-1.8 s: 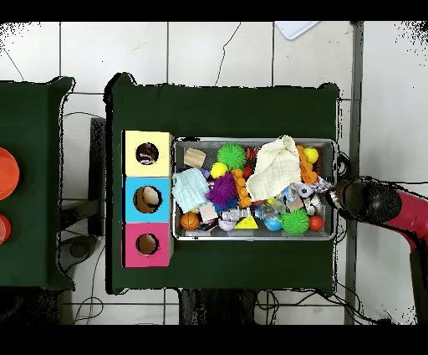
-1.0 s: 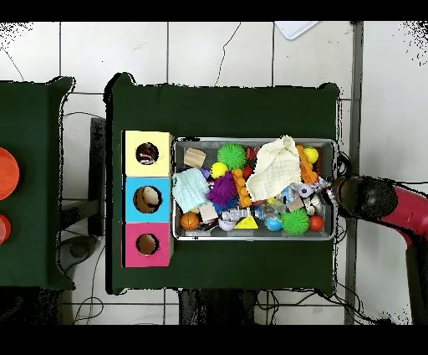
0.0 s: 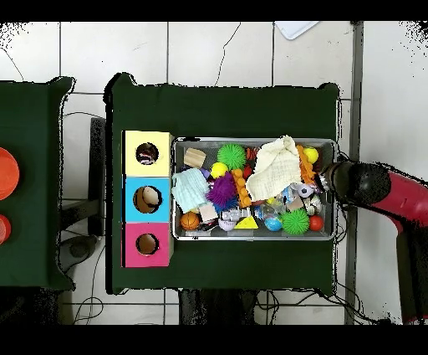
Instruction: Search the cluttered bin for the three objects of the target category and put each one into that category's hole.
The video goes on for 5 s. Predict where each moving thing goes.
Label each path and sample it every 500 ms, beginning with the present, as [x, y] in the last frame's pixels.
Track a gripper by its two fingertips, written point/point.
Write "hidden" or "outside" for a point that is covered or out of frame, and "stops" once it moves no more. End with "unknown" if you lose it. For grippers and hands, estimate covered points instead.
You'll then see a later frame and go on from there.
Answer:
orange toy building block: [306, 166] [322, 161] stops
gripper: [319, 176]/[331, 170] [316, 182]/[327, 177] [317, 182]/[328, 177] [322, 185]/[322, 185] [322, 185]/[322, 185] [331, 183]/[331, 183] [354, 180]/[354, 180] [357, 178]/[364, 176] [345, 185]/[360, 181] [335, 184]/[349, 180] [329, 182]/[343, 178]

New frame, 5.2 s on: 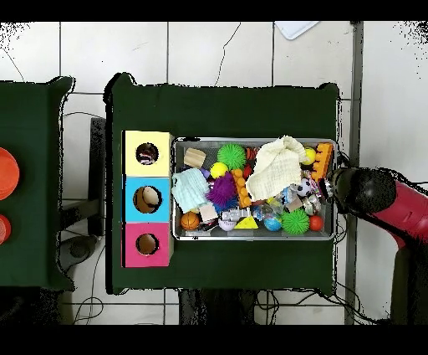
gripper: [328, 182]/[341, 178] [319, 184]/[332, 180] [308, 189]/[320, 185] [308, 192]/[319, 188] [317, 194]/[329, 191] [316, 192]/[327, 189] [315, 191]/[327, 188] [322, 184]/[322, 184] [320, 182]/[320, 182] [321, 184]/[329, 181] [324, 180]/[337, 176]

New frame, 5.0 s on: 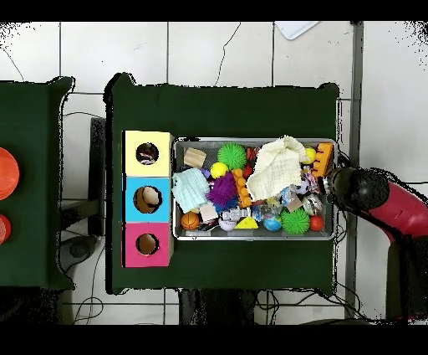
gripper: [324, 180]/[337, 176] [325, 183]/[338, 180] [325, 183]/[337, 180] [315, 181]/[328, 178] [303, 178]/[315, 174] [310, 175]/[322, 172] [314, 176]/[325, 173] [315, 178]/[327, 175] [319, 175]/[319, 175] [319, 176]/[319, 176] [312, 178]/[324, 175]

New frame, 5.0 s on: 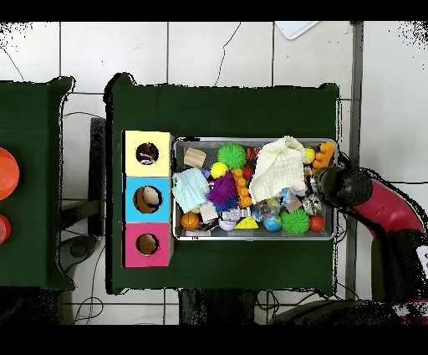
orange toy building block: [322, 159] [322, 159] [322, 159] [322, 159] [323, 159] [324, 161] [323, 164] [323, 160] [319, 170] stops
gripper: [312, 179]/[324, 175] [311, 180]/[323, 176] [310, 180]/[322, 176] [311, 179]/[323, 176] [313, 176]/[324, 173] [318, 176]/[318, 176] [317, 177]/[317, 177] [325, 187]/[325, 187] [346, 181]/[346, 181] [331, 158]/[331, 158] [296, 137]/[296, 137]

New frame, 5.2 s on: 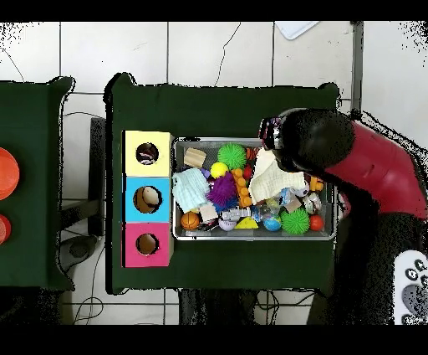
gripper: [290, 133]/[290, 133] [270, 122]/[270, 122] [246, 111]/[246, 111] [209, 106]/[209, 106] [183, 106]/[183, 106] [180, 106]/[180, 106] [182, 116]/[182, 116] [181, 124]/[181, 124] [157, 124]/[157, 124] [131, 120]/[131, 120] [143, 140]/[143, 140]

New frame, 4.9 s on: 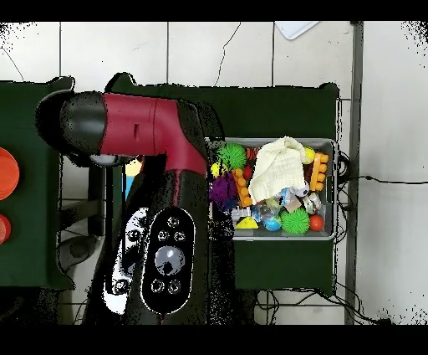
gripper: [138, 136]/[138, 136] [175, 149]/[175, 149] [190, 156]/[190, 156] [180, 154]/[180, 154] [166, 151]/[166, 151] [158, 151]/[158, 151] [150, 151]/[150, 151] [146, 150]/[146, 150] [150, 150]/[150, 150] [161, 148]/[161, 148] [171, 148]/[171, 148]

